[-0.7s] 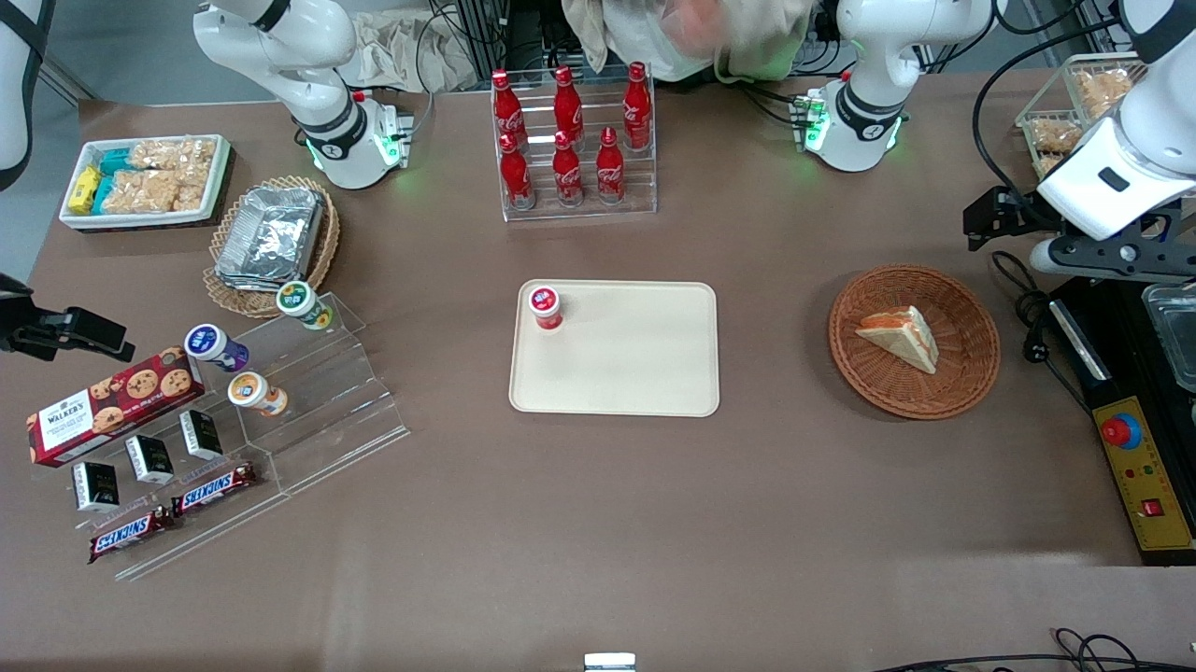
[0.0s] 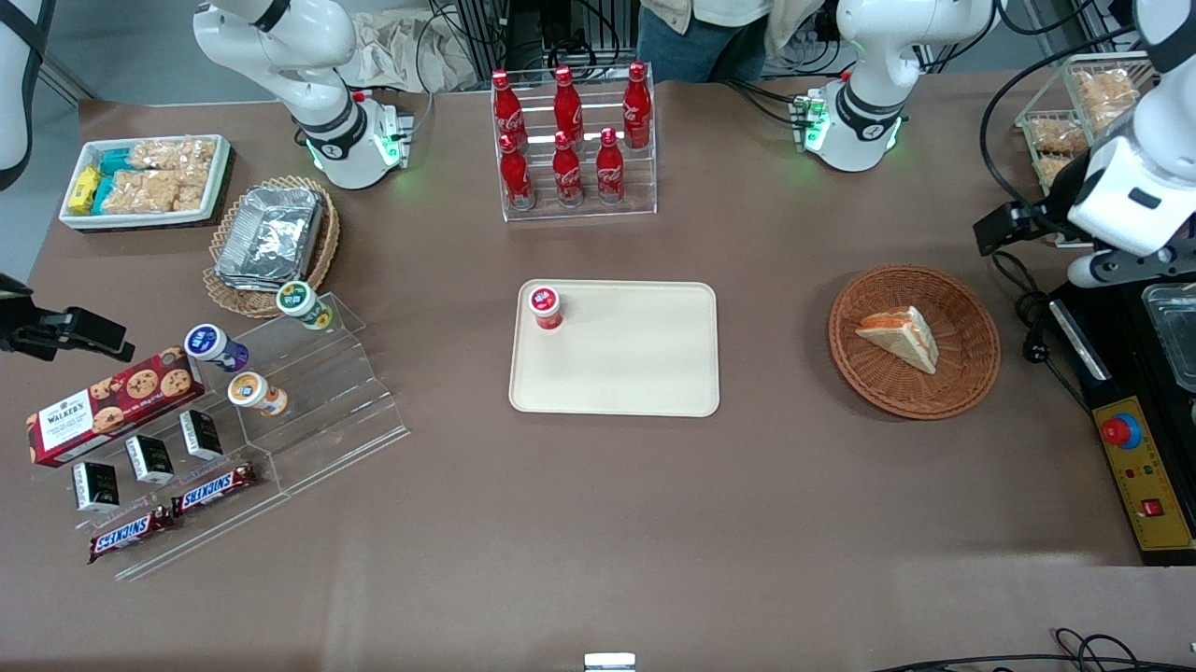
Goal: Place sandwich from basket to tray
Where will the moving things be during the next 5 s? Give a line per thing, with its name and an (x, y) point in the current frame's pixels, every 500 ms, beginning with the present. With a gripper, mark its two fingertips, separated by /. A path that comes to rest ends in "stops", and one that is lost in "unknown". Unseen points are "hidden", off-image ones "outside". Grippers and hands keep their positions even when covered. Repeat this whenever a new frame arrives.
triangular wrapped sandwich: (901, 338) (901, 338) (901, 338) (901, 338) (901, 338) (904, 341) (906, 343) (893, 347) (823, 354) (752, 360) (695, 366)
right gripper: (1103, 297)/(1132, 280) (1022, 331)/(1049, 311) (942, 365)/(966, 343) (922, 361)/(944, 338) (909, 356)/(929, 334) (911, 355)/(930, 335) (912, 354)/(930, 336) (897, 354)/(915, 338) (822, 359)/(842, 349) (747, 364)/(769, 359) (689, 368)/(715, 368)

